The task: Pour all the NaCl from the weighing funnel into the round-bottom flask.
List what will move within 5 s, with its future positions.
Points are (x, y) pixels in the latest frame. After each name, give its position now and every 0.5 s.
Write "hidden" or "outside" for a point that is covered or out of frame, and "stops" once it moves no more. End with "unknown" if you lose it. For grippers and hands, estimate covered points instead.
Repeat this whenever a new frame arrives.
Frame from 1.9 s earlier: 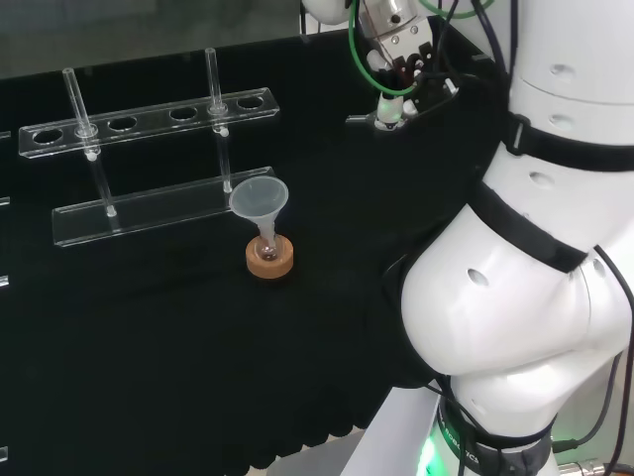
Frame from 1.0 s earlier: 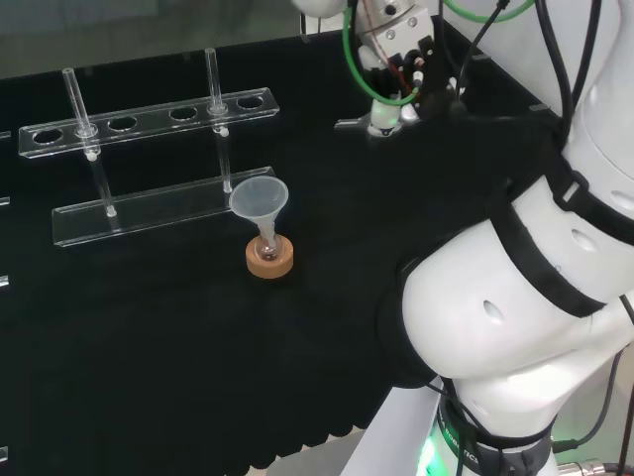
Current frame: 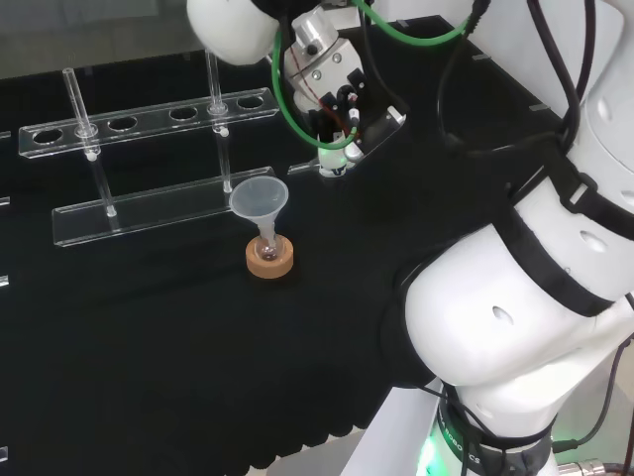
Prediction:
glass weighing funnel: (321, 164) (316, 167) (315, 170) (308, 170) (292, 168) (282, 153) (305, 148) (316, 157) (298, 162) (293, 166) (293, 169)
robot's hand: (342, 174) (337, 175) (337, 179) (334, 175) (325, 171) (294, 153) (327, 148) (342, 164) (315, 164) (313, 170) (310, 170)

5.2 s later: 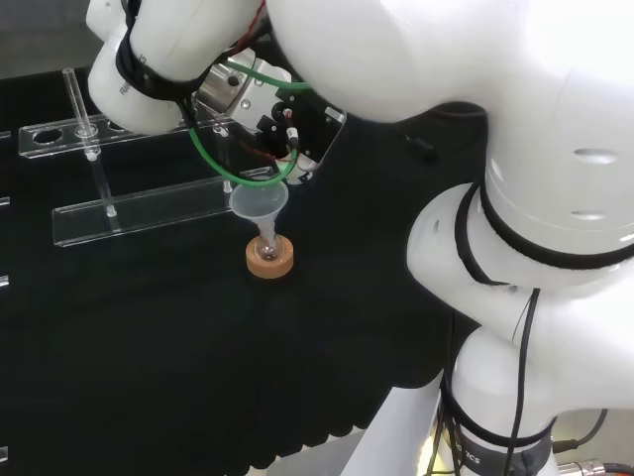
robot's hand: (311, 168) (314, 165) (314, 163) (311, 161) (311, 160) (313, 155) (309, 152) (308, 149) (303, 148) stops

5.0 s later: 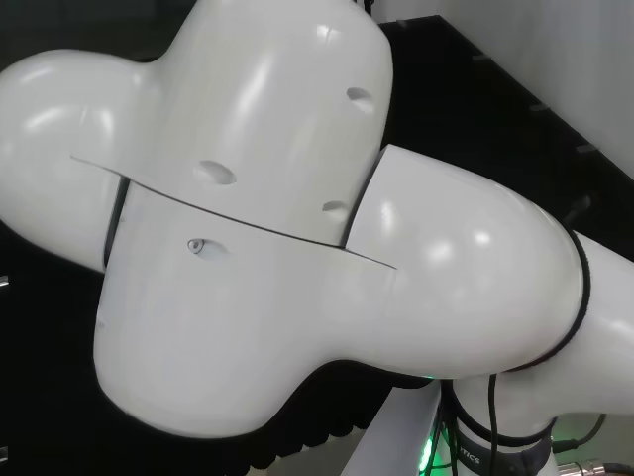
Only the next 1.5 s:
robot's hand: (301, 145) (302, 145) (306, 144) (314, 135)

